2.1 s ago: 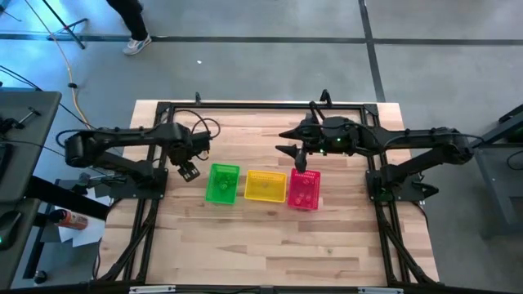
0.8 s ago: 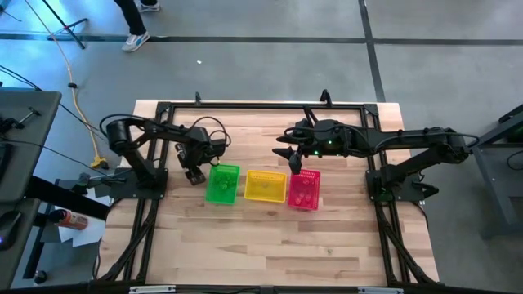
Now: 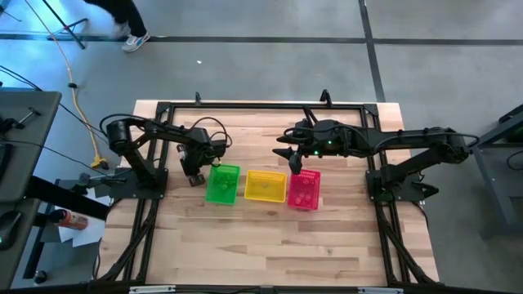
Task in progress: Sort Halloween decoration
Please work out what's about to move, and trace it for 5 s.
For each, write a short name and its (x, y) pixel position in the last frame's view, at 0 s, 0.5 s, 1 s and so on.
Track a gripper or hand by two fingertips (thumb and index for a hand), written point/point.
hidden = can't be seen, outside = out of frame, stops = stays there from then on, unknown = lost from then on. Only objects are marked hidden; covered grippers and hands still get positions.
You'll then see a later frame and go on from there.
robot's left gripper: (184, 173)/(185, 174) (190, 170)/(190, 170) (190, 169)/(190, 169) (192, 166)/(192, 166) (193, 164)/(193, 164) (196, 143)/(197, 145) (203, 140)/(202, 149) (205, 145)/(201, 154) (207, 147)/(203, 154) (203, 152)/(202, 154) (207, 144)/(207, 145)
robot's right gripper: (273, 150)/(277, 141) (273, 150)/(277, 140) (277, 155)/(280, 145) (280, 166)/(283, 156) (282, 167)/(285, 157) (282, 166)/(285, 156) (280, 164)/(283, 154) (280, 161)/(283, 151) stops

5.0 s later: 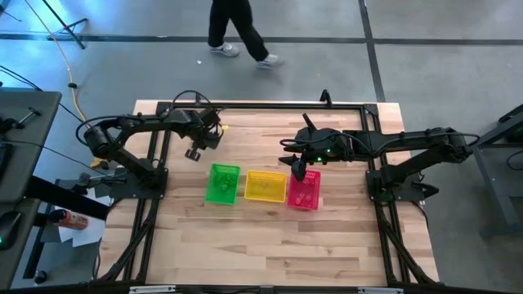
passerby's hand: outside (272, 13)/(269, 17) (302, 17)/(298, 22) (344, 15)/(340, 20) (390, 22)/(384, 27) (487, 30)/(480, 35) (507, 10)/(500, 14) (519, 11)/(512, 16) outside outside outside
robot's left gripper: (207, 144)/(207, 145) (226, 118)/(226, 120) (242, 125)/(242, 126) (256, 151)/(256, 151) (266, 165)/(266, 166) (265, 181)/(265, 182) (262, 178)/(262, 182) (253, 142)/(256, 152) (241, 132)/(244, 142) (240, 130)/(244, 139) (239, 127)/(243, 137)
robot's right gripper: (280, 159)/(284, 150) (277, 157)/(281, 147) (271, 157)/(273, 146) (270, 160)/(271, 148) (273, 159)/(274, 147) (278, 155)/(279, 144) (278, 155)/(279, 143) (293, 155)/(294, 143) (299, 169)/(299, 157) (318, 207)/(316, 196) (337, 241)/(334, 229)

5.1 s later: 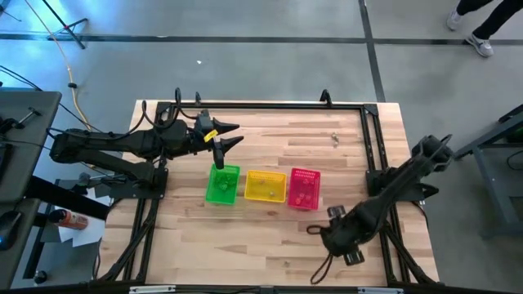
robot's left gripper: (239, 127)/(243, 137) (239, 127)/(243, 137) (239, 127)/(243, 137) (239, 127)/(243, 137) (239, 126)/(243, 137) (232, 120)/(235, 131) (222, 112)/(226, 122) stops
robot's right gripper: (339, 247)/(335, 235) (334, 252)/(331, 241) (332, 255)/(329, 243) (330, 249)/(329, 241) (330, 246)/(329, 241) (331, 242)/(331, 240) (334, 229)/(334, 227) (323, 214)/(323, 212) (278, 184)/(278, 182) (268, 162)/(268, 160) (262, 184)/(262, 182)

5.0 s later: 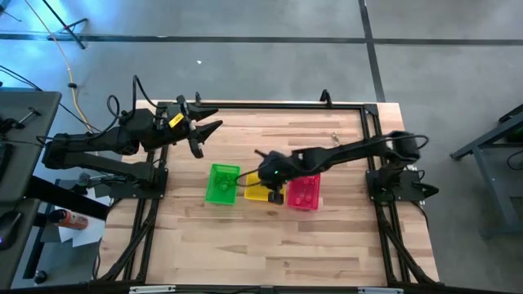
robot's left gripper: (218, 110)/(222, 121) (219, 111)/(223, 122) (217, 110)/(221, 121) (223, 120)/(226, 131) (234, 125)/(238, 135) (235, 118)/(240, 126) (198, 122)/(205, 129) (195, 133)/(199, 140) (195, 140)/(199, 147) stops
robot's right gripper: (262, 184)/(262, 182) (265, 188)/(265, 184) (265, 176)/(265, 169) (283, 140)/(287, 133) (298, 154)/(300, 146) (313, 155)/(316, 148) (301, 149)/(305, 144) (291, 157)/(294, 153) stops

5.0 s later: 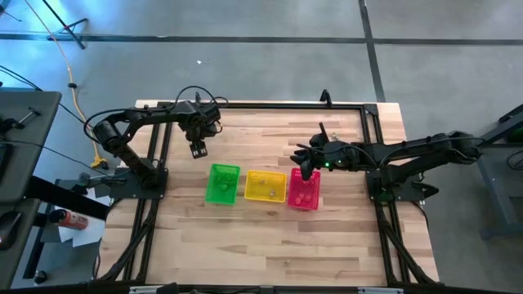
robot's left gripper: (195, 140)/(197, 148) (195, 140)/(197, 148) (197, 140)/(199, 148) (197, 142)/(198, 146) (198, 143)/(198, 144) (199, 138)/(199, 139) (226, 127)/(227, 128) (256, 150)/(256, 152) (270, 178)/(270, 180) (267, 185)/(267, 189) (261, 174)/(261, 183)
robot's right gripper: (290, 157)/(294, 153) (290, 157)/(294, 153) (290, 156)/(294, 153) (290, 156)/(294, 152) (291, 156)/(294, 153) (291, 156)/(295, 152) (291, 155)/(295, 151) (289, 147)/(292, 142) (295, 135)/(298, 130) stops

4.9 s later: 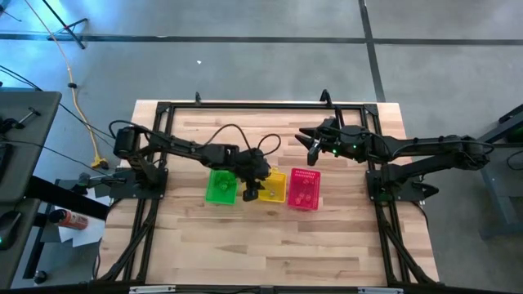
robot's left gripper: (264, 180)/(264, 188) (241, 141)/(245, 150) (233, 140)/(238, 148) (234, 139)/(239, 146) (234, 139)/(239, 146) (234, 142)/(239, 150) (231, 138)/(235, 145) (224, 123)/(226, 131) stops
robot's right gripper: (295, 135)/(299, 130) (308, 144)/(313, 142) (333, 143)/(340, 144) (332, 142)/(339, 143) (333, 145)/(340, 146) (337, 144)/(337, 144) (333, 139)/(333, 139) (299, 134)/(299, 134) (285, 151)/(285, 151) (270, 177)/(270, 176) (269, 187)/(269, 187)

